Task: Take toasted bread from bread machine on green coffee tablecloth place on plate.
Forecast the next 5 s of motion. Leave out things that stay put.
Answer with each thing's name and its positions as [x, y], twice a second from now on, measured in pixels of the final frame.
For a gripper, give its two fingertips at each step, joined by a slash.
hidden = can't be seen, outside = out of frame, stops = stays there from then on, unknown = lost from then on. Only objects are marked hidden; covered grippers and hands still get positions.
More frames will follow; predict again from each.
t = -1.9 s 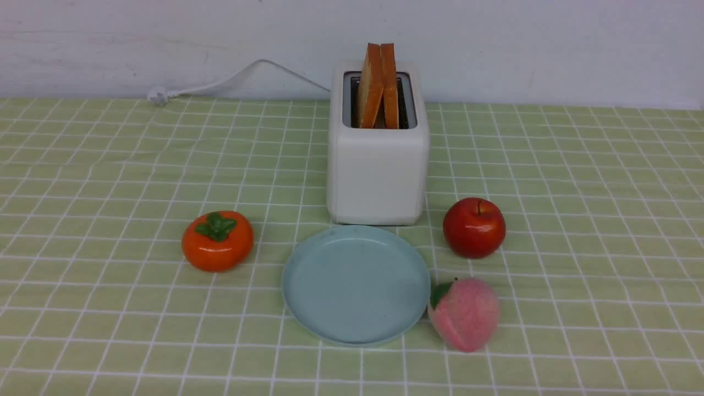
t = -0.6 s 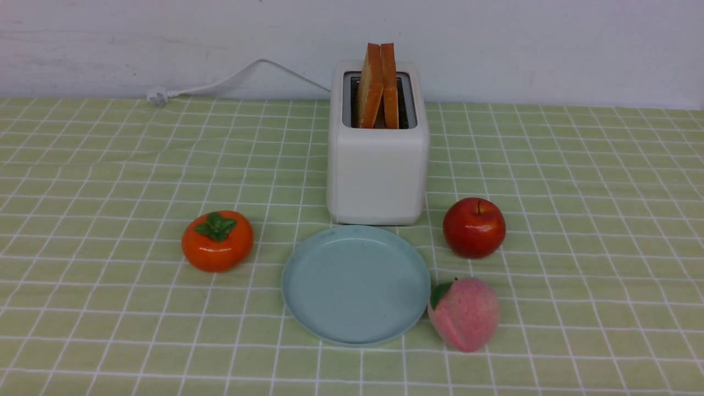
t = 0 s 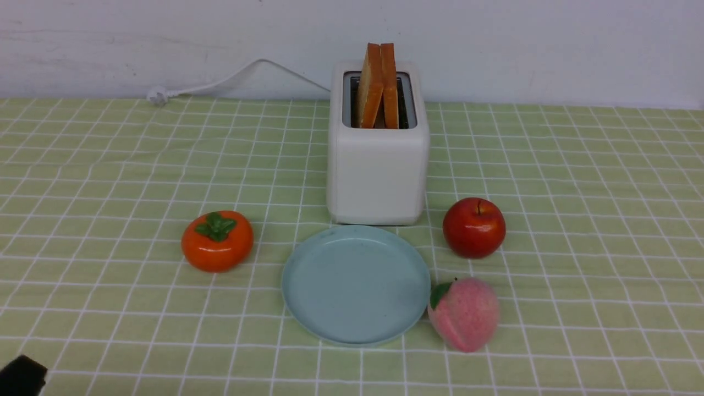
toasted bread slice: [368, 93] [368, 93] [368, 93] [368, 93] [368, 93] [368, 93] [368, 93] [364, 93] [366, 93] [364, 90] [333, 26]
robot's left gripper: [21, 381]/[31, 369] outside [70, 222]/[70, 222] [257, 106]/[257, 106] [353, 103]/[374, 107] [349, 99]/[380, 106] [355, 87]/[384, 95] [355, 73]/[383, 80] [362, 77]/[372, 80] [359, 69]/[368, 71] outside

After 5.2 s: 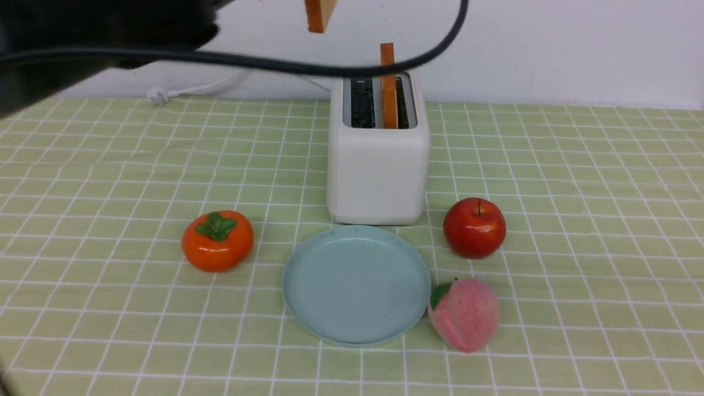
toasted bread slice: [321, 0] [378, 155] [394, 250] [388, 268] [388, 267] [377, 264] [365, 263] [356, 264] [348, 271] stops
robot's left gripper: outside [361, 154]/[371, 157] [371, 233]/[380, 236] [386, 229]/[394, 232] [371, 229]/[380, 231] [347, 229]/[372, 237] [331, 225]/[370, 236] [319, 216]/[358, 229] [333, 213]/[333, 213] [320, 187]/[320, 187] [139, 256]/[139, 256]
robot's right gripper: outside outside outside outside outside outside outside outside outside [698, 330]/[699, 328] [563, 186]/[564, 186]

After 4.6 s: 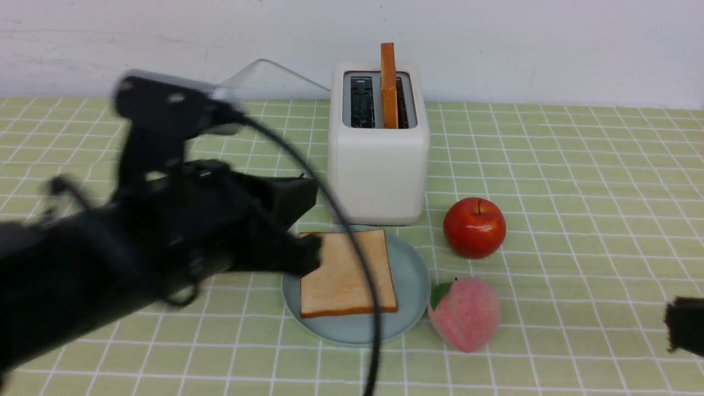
toasted bread slice: [389, 93] [389, 93] [389, 93] [390, 93] [393, 81] [400, 92] [370, 185] [337, 262] [348, 265] [361, 277] [361, 277]
robot's left gripper: [304, 191]/[304, 191] [120, 286]/[120, 286] [87, 292]/[87, 292] [86, 292]/[86, 292] [86, 292]/[86, 292] [87, 292]/[87, 292] [96, 298]/[96, 298] [97, 298]/[97, 298] [98, 299]/[98, 299] [98, 299]/[98, 299] [122, 317]/[122, 317]
robot's right gripper: [673, 318]/[674, 317] [511, 166]/[512, 166] [385, 82]/[413, 78] [378, 102]/[406, 93] [390, 88]/[399, 85] outside [366, 207]/[374, 206] [354, 229]/[362, 230] [372, 240]/[400, 235] [482, 174]/[502, 166] outside

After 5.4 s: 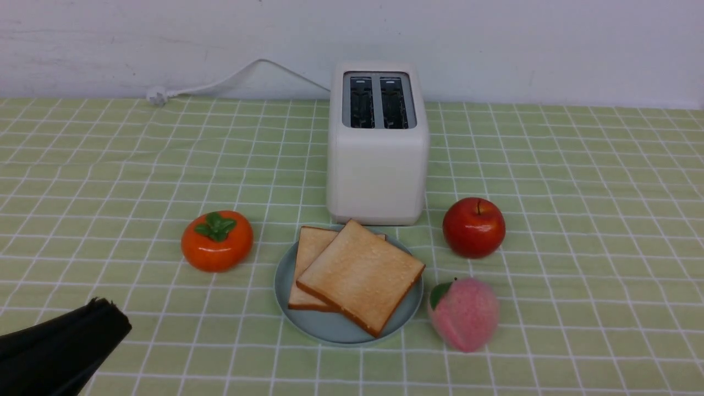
robot's left gripper: [117, 313]/[117, 313] [117, 313]/[117, 313] [116, 312]/[116, 312] [115, 311]/[116, 312] [115, 311]/[117, 312] [114, 310]/[117, 313] [123, 320]/[125, 321] [139, 343]/[139, 343] [117, 360]/[117, 360] outside outside

